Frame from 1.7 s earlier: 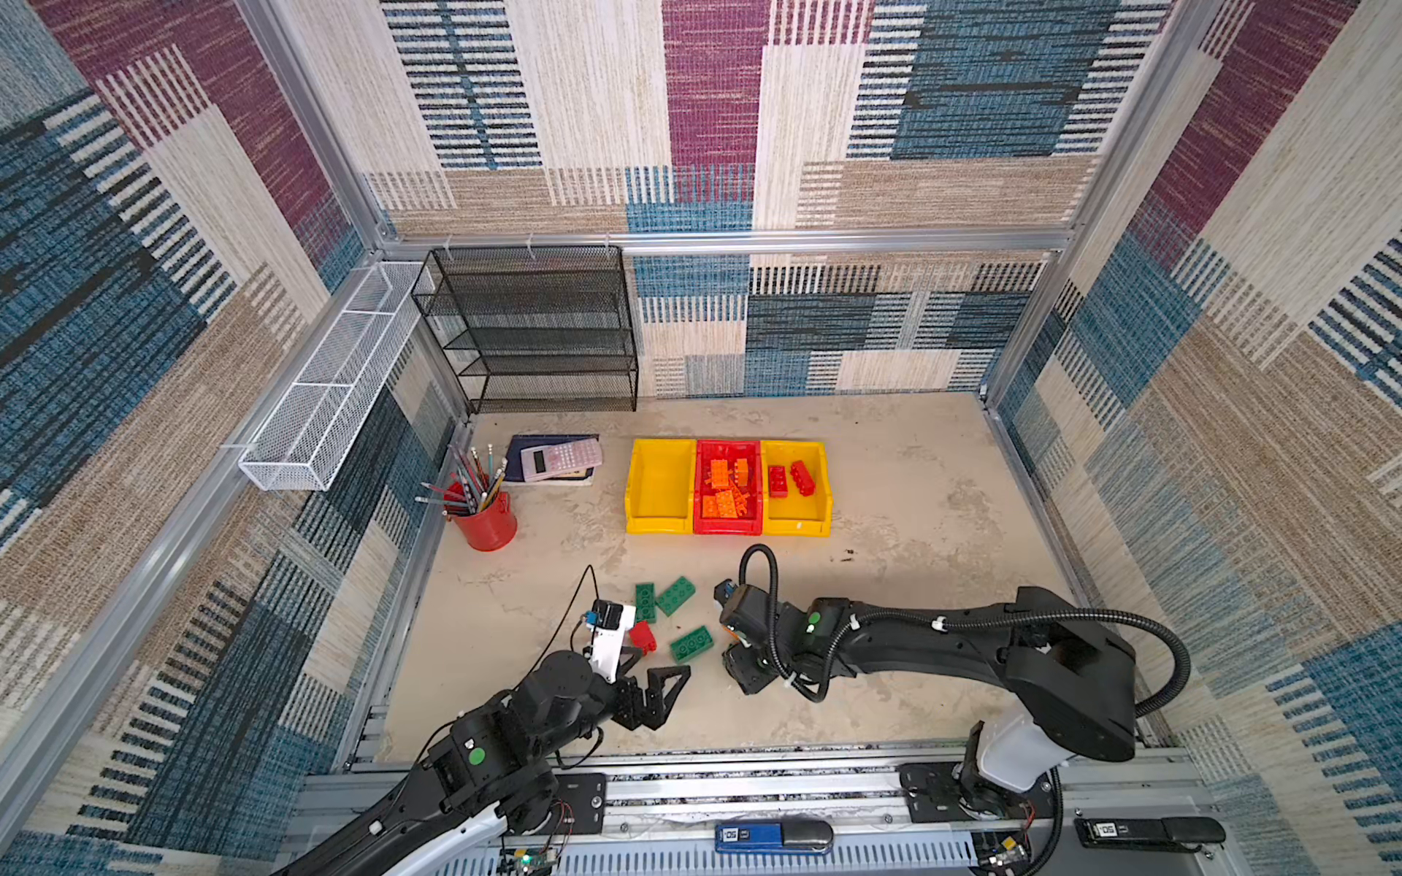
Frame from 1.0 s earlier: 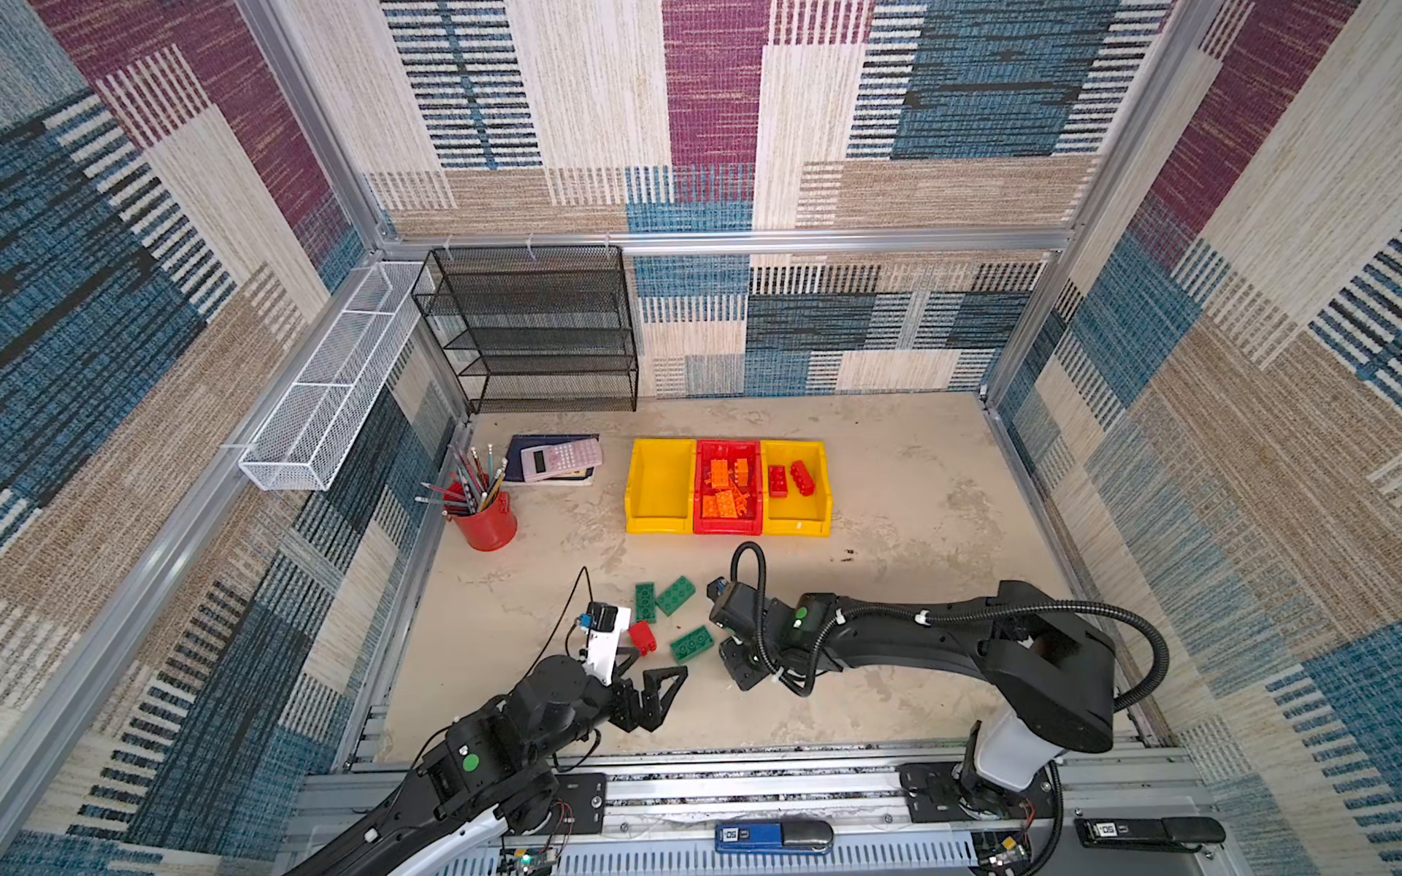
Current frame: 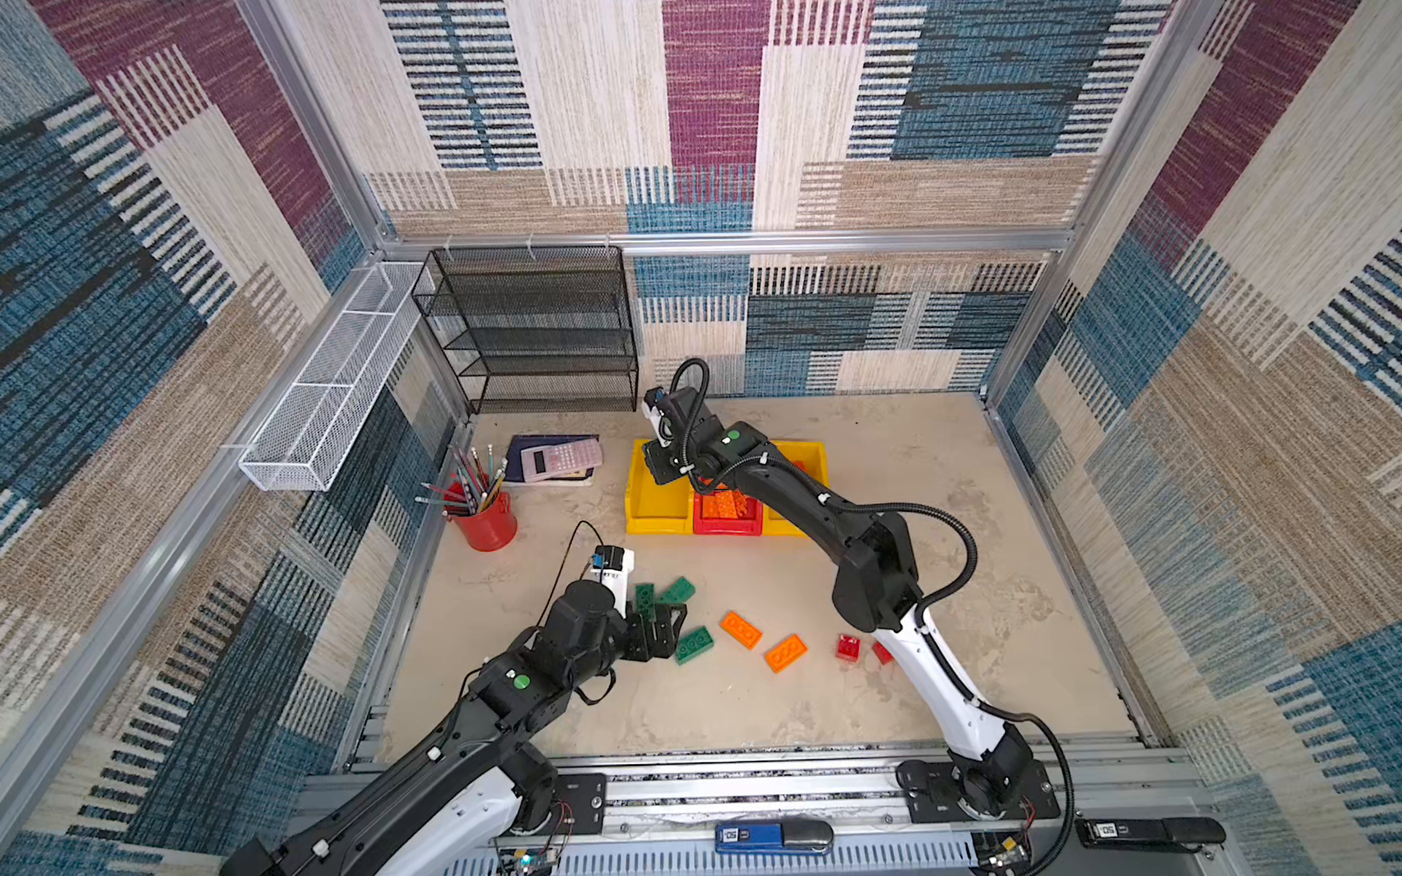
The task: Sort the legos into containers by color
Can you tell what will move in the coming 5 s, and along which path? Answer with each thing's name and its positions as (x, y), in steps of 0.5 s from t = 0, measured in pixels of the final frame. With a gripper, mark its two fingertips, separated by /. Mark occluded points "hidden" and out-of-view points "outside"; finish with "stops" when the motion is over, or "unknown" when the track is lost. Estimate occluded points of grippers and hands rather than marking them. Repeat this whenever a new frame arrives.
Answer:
orange lego brick: (740, 629) (740, 629) (740, 629) (740, 629) (740, 622) (732, 576) hidden hidden (725, 484) stops
left gripper: (635, 604)/(688, 609) (635, 603)/(688, 607) (631, 627)/(684, 633) (642, 644)/(695, 656) (632, 645)/(685, 655) (622, 639)/(674, 646) (616, 629)/(668, 631) (612, 623)/(662, 623) (602, 624)/(648, 622) (594, 626)/(639, 622) (594, 623)/(636, 616)
right gripper: (651, 469)/(670, 456) (656, 476)/(686, 459) (718, 561)/(747, 542) (731, 625)/(758, 605) (732, 629)/(754, 611) (725, 587)/(743, 569) (712, 504)/(729, 486) (712, 494)/(731, 478) (714, 491)/(743, 474) (737, 519)/(770, 503) (744, 531)/(779, 516)

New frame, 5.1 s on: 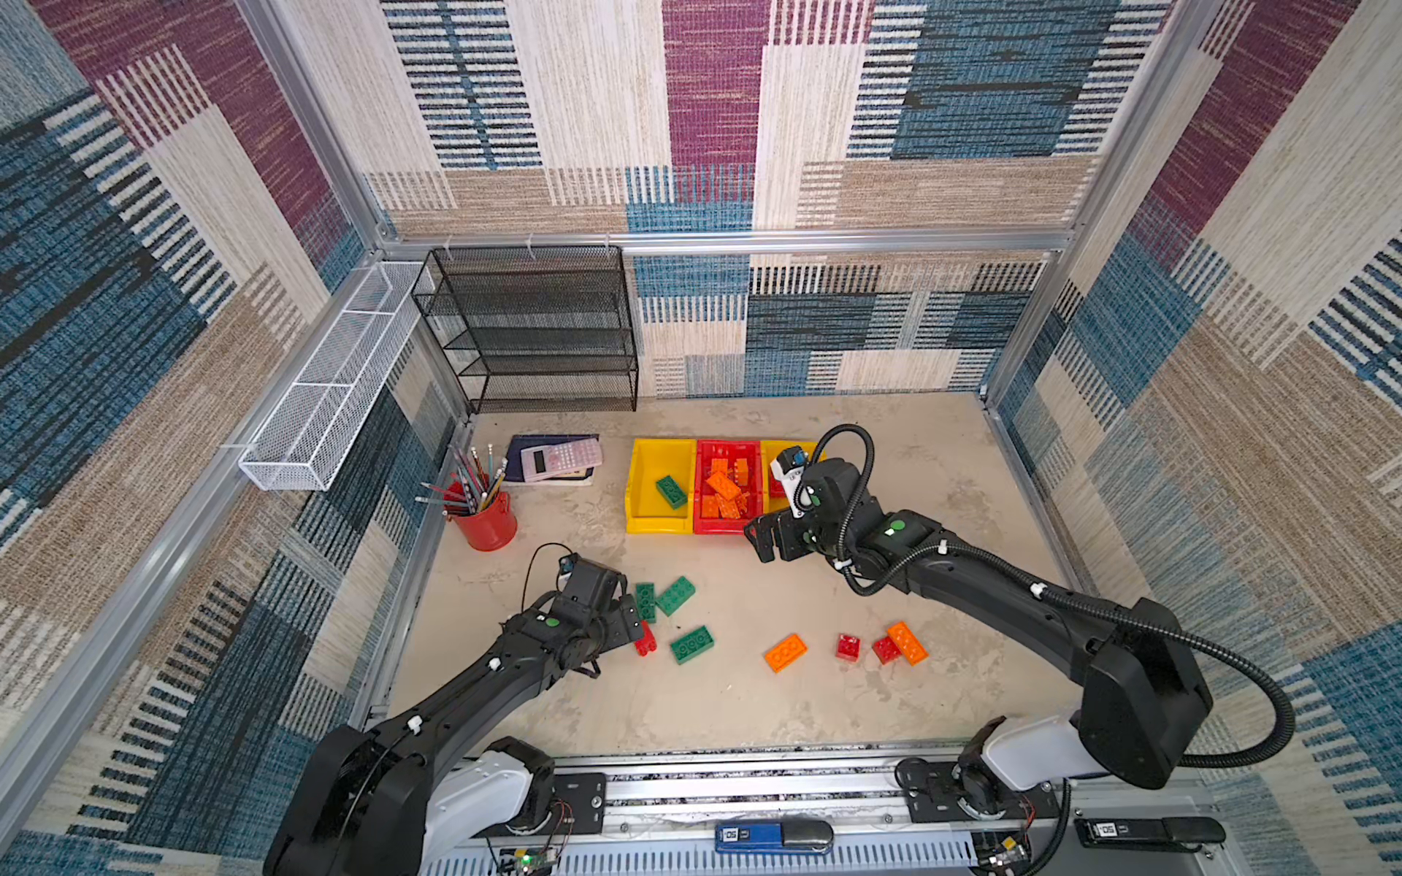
left gripper: (594, 622)/(635, 615) (594, 620)/(631, 613) (598, 617)/(628, 611) (600, 615)/(627, 611) (603, 608)/(628, 604) (611, 572)/(635, 568) (659, 515)/(681, 512) (734, 474)/(755, 476) (773, 459)/(795, 464) (758, 466)/(793, 473) (666, 564)/(705, 566)
right gripper: (745, 532)/(780, 517) (745, 530)/(780, 517) (748, 532)/(785, 519) (752, 530)/(789, 517) (755, 528)/(793, 517) (766, 526)/(805, 517) (794, 520)/(834, 519) (821, 515)/(864, 521) (837, 515)/(880, 524) (832, 518)/(876, 526) (813, 526)/(856, 531)

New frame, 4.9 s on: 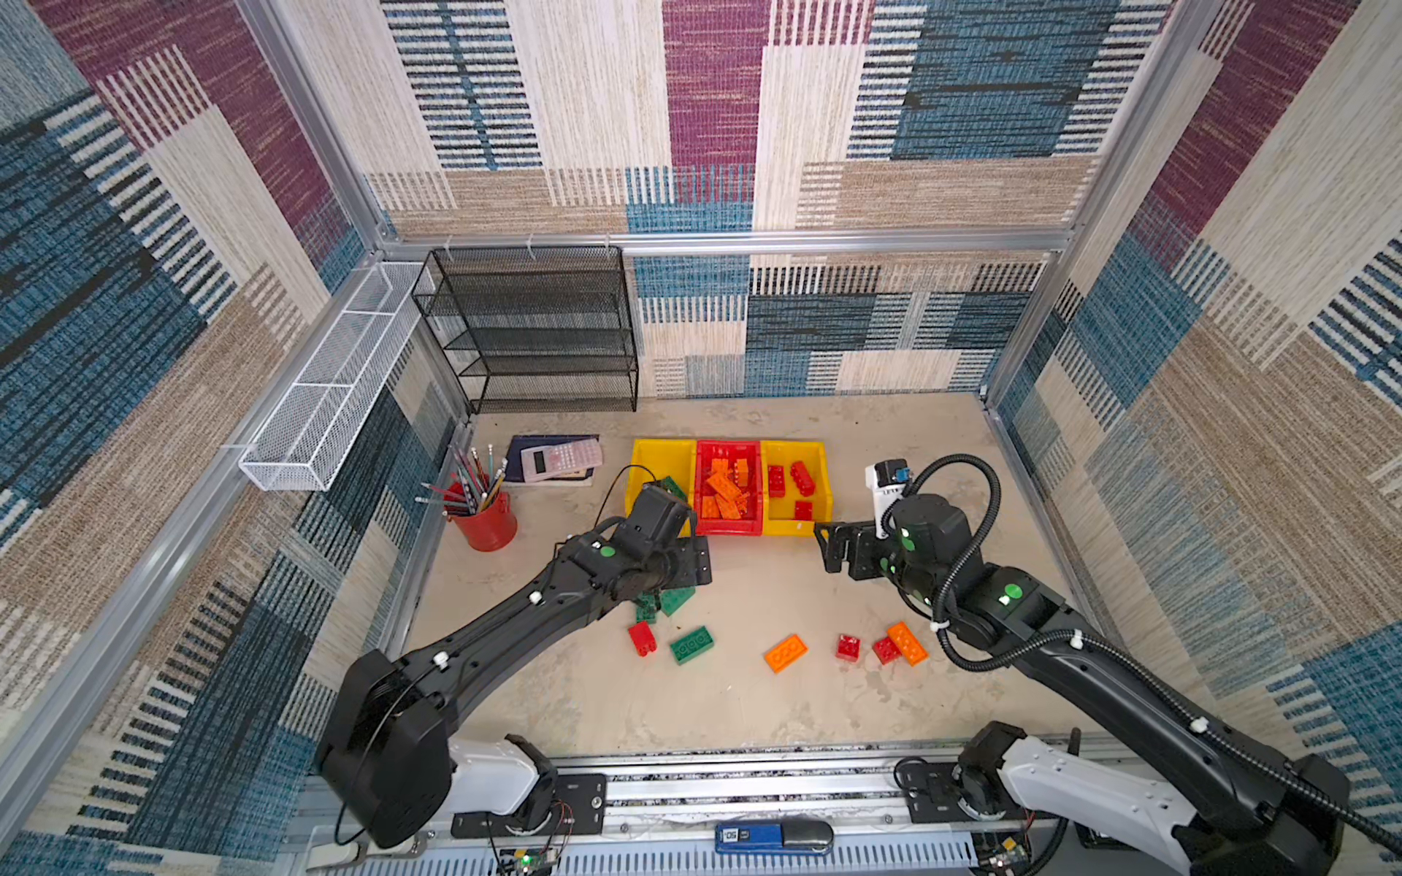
red lego brick: (642, 637) hidden hidden hidden hidden hidden hidden hidden (791, 497) stops
left gripper: (668, 561)/(708, 563) (655, 588)/(690, 586) (642, 615)/(673, 610) (629, 642)/(655, 633) (631, 623)/(658, 615) (652, 574)/(678, 568) (731, 483)/(755, 481) (775, 470)/(806, 473) (731, 496)/(767, 500) (656, 577)/(694, 578) (627, 604)/(664, 602)
right gripper: (813, 526)/(856, 530) (811, 531)/(855, 534) (810, 536)/(854, 539) (808, 541)/(852, 543) (810, 541)/(854, 544) (811, 541)/(855, 545) (820, 537)/(866, 543) (830, 537)/(874, 545) (822, 538)/(868, 545) (790, 550)/(836, 548) (760, 567)/(806, 561)

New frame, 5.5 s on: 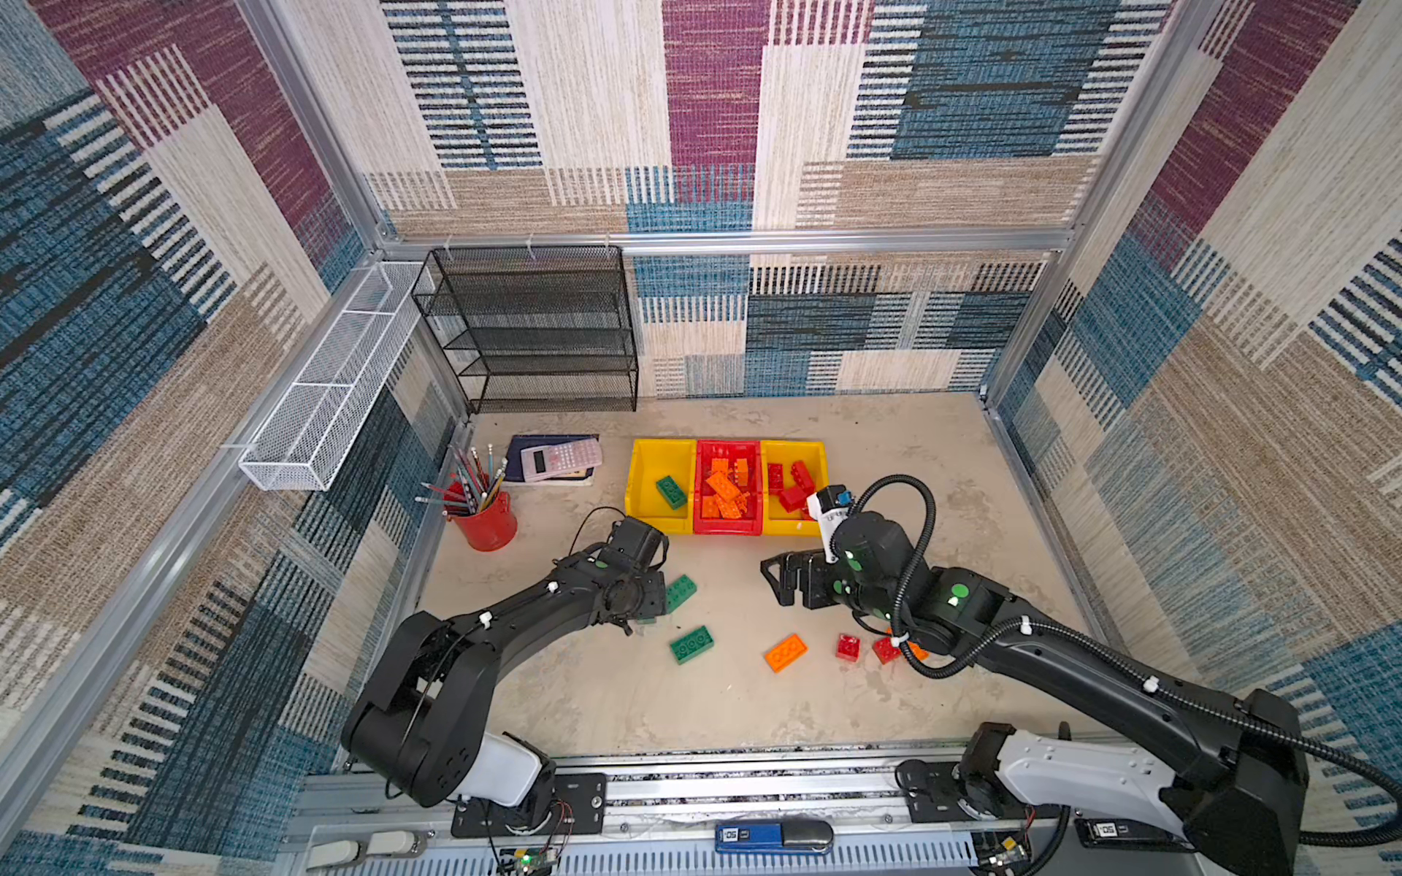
green lego brick: (644, 602) (644, 604) hidden hidden hidden (659, 473) (659, 473) (659, 473) (659, 473) hidden (659, 473)
green lego brick: (677, 593) (677, 593) (677, 593) (677, 593) (677, 593) (677, 593) (677, 593) hidden hidden hidden (655, 477)
left gripper: (629, 604)/(662, 602) (631, 604)/(659, 602) (631, 601)/(658, 599) (639, 555)/(666, 552) (659, 473)/(683, 473) (651, 469)/(686, 469) (655, 576)/(692, 583) (664, 589)/(692, 602) (670, 563)/(696, 574) (667, 498)/(691, 507) (657, 467)/(683, 474)

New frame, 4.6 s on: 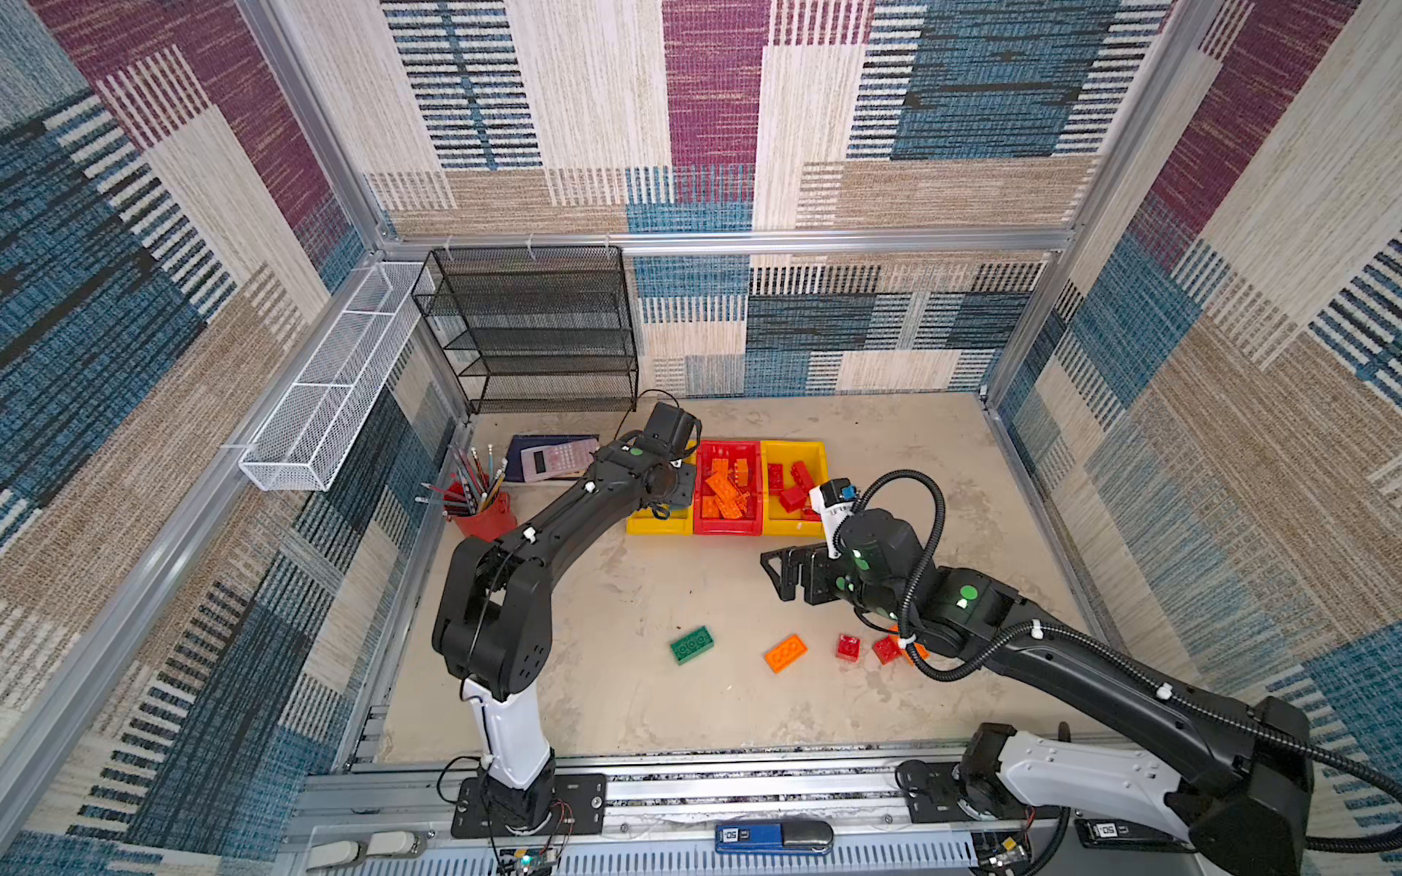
green lego brick: (692, 644) (692, 644) (692, 644) (692, 644) hidden hidden hidden hidden hidden (655, 502) hidden
left gripper: (666, 486)/(690, 495) (656, 464)/(682, 470) (640, 499)/(675, 506) (662, 606)/(698, 618) (677, 633)/(708, 650) (680, 635)/(704, 655) (683, 631)/(702, 651) (681, 598)/(701, 616) (669, 518)/(688, 534) (660, 466)/(689, 480) (647, 525)/(685, 533)
right gripper: (760, 556)/(804, 550) (748, 540)/(790, 533) (749, 545)/(791, 539) (766, 573)/(810, 565) (773, 580)/(819, 574) (774, 583)/(820, 577) (778, 585)/(824, 579) (782, 586)/(828, 580) (782, 584)/(828, 579) (781, 579)/(827, 575) (775, 603)/(815, 591)

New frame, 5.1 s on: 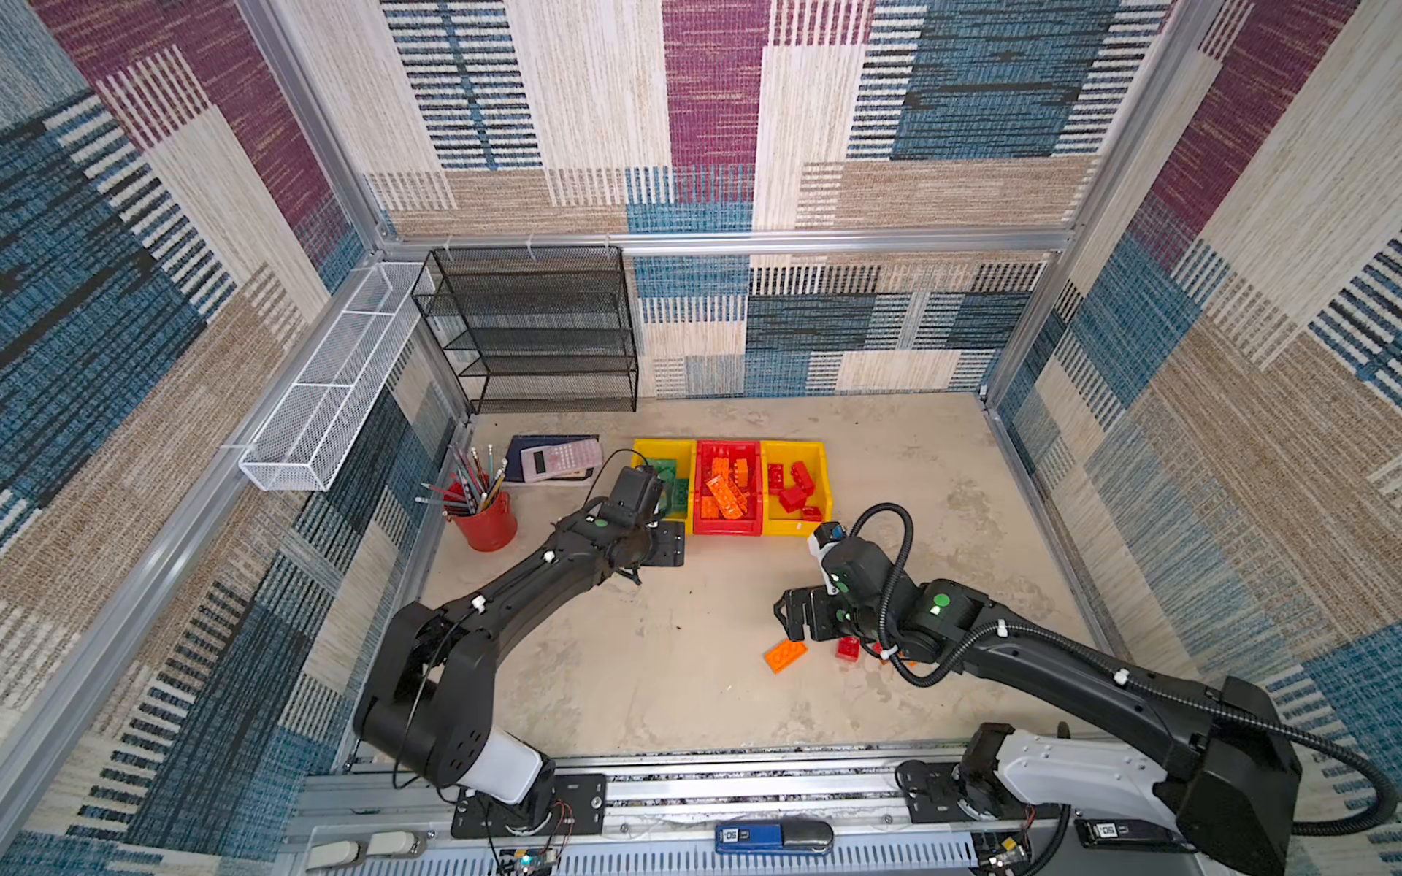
orange lego brick: (784, 650) (784, 650) hidden hidden hidden hidden hidden (736, 482) stops
left gripper: (644, 541)/(683, 547) (645, 618)/(691, 624) (636, 622)/(686, 625) (637, 624)/(688, 629) (635, 626)/(685, 630) (634, 624)/(685, 626) (640, 614)/(691, 617) (652, 611)/(703, 618) (672, 612)/(723, 622) (692, 613)/(743, 626) (686, 620)/(736, 633)
right gripper: (773, 609)/(813, 596) (768, 650)/(801, 628) (761, 659)/(795, 635) (769, 654)/(793, 635) (763, 634)/(785, 616) (734, 552)/(756, 535) (714, 487)/(738, 471) (734, 497)/(764, 478) (796, 548)/(827, 532) (868, 615)/(903, 604) (872, 642)/(911, 631)

